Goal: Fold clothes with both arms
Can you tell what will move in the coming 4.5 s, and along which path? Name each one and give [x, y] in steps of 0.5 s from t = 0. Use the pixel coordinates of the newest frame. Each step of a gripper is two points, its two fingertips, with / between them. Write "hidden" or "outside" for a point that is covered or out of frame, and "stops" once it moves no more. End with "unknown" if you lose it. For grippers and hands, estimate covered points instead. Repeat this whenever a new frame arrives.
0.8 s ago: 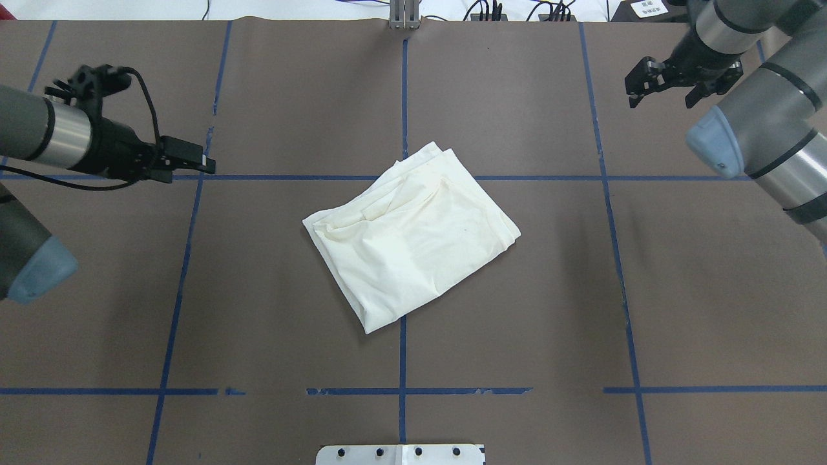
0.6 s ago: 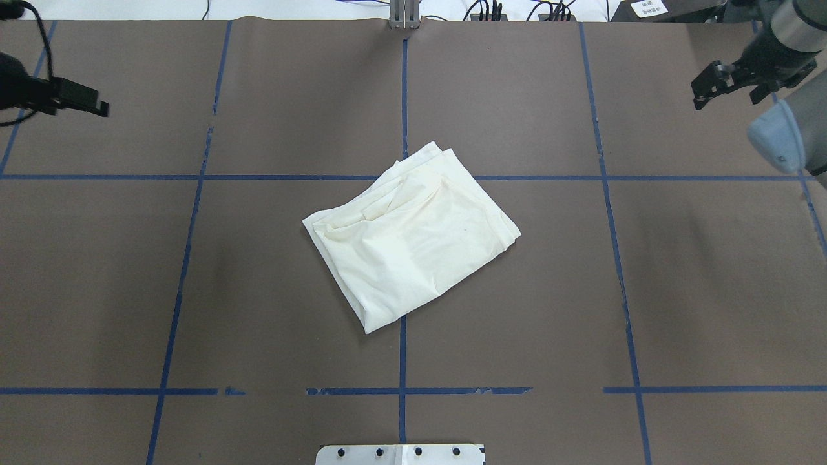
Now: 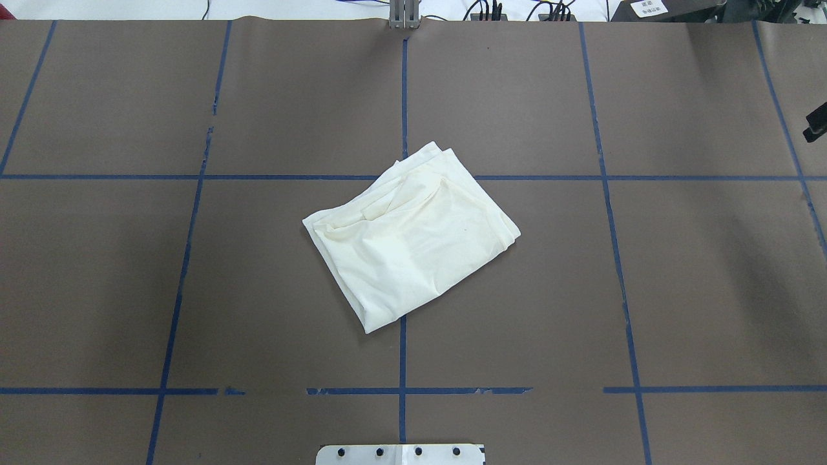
robot's right gripper: [809, 138]/outside outside outside outside outside outside outside stops

